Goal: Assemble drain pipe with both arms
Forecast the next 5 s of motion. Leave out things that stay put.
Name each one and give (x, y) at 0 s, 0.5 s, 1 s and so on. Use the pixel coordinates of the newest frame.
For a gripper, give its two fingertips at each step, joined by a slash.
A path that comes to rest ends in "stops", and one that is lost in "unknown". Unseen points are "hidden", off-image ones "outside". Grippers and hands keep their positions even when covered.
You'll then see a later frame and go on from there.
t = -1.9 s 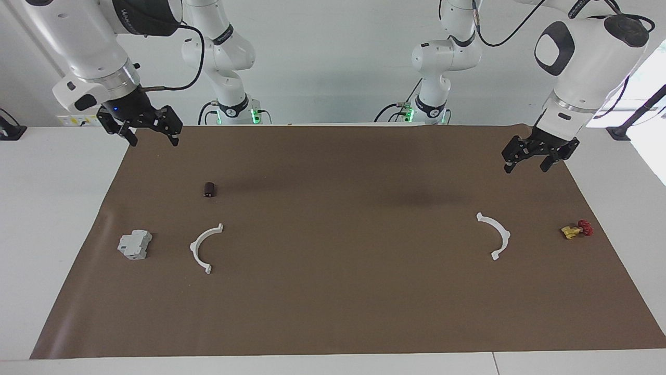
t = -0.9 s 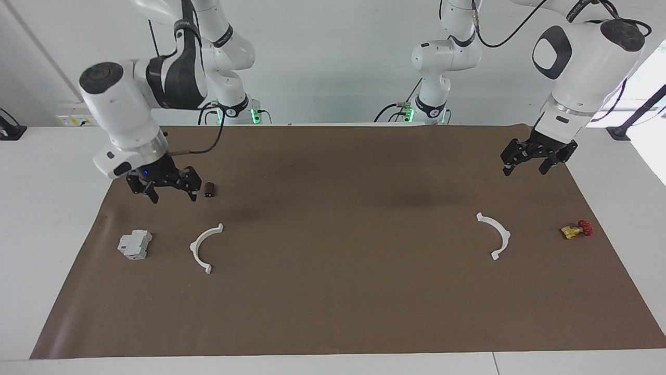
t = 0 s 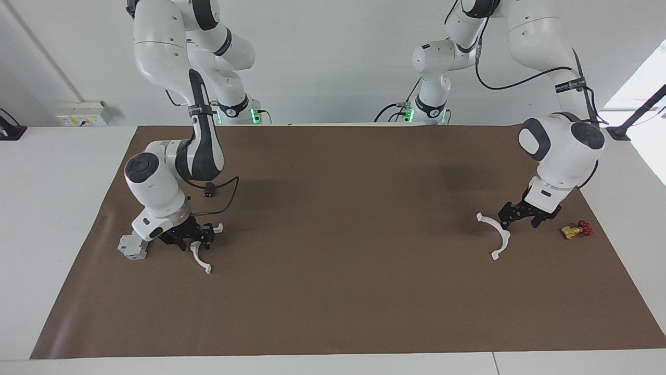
white half-ring pipe clamp: (204, 247) (204, 247) (210, 245) (295, 228) (332, 227) (341, 225) stops
white half-ring pipe clamp: (495, 234) (495, 234) (496, 235) (497, 233) (501, 225) (496, 219) (453, 221) (387, 226) (367, 233) (366, 231) (367, 227)
robot's left gripper: (506, 228)/(534, 226) (500, 234)/(523, 232) (505, 237)/(511, 237) (505, 238)/(511, 238) (512, 227)/(518, 226) (508, 220)/(515, 219) (462, 222)/(469, 221) (396, 227)/(402, 226) (373, 235)/(379, 234) (374, 234)/(380, 233) (375, 228)/(381, 228)
robot's right gripper: (184, 249)/(207, 247) (187, 249)/(205, 248) (197, 248)/(204, 248) (304, 225)/(310, 225) (319, 233)/(326, 232) (329, 230)/(334, 229) (318, 233)/(339, 229) (233, 183)/(268, 184) (159, 137)/(197, 138) (161, 144)/(198, 145) (159, 145)/(196, 146)

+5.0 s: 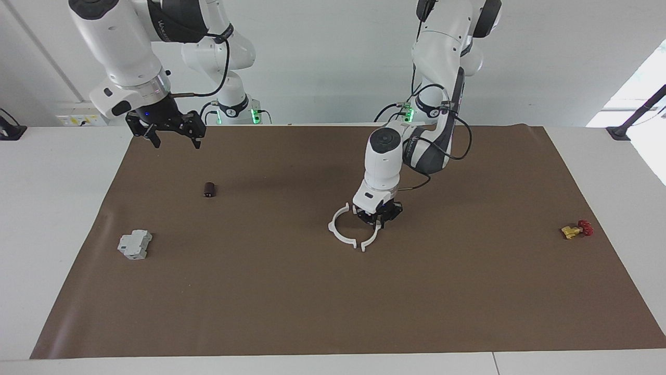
robot's left gripper: (375, 228)/(381, 227) (370, 228)/(376, 228) (370, 228)/(376, 227) (370, 227)/(376, 226) (369, 226)/(375, 225) (361, 225)/(384, 223) (396, 220)/(425, 214) (460, 208)/(491, 203) (523, 179)/(556, 175) (541, 158)/(575, 155) (532, 146)/(566, 143)
robot's right gripper: (159, 145)/(196, 146) (148, 146)/(185, 147) stops

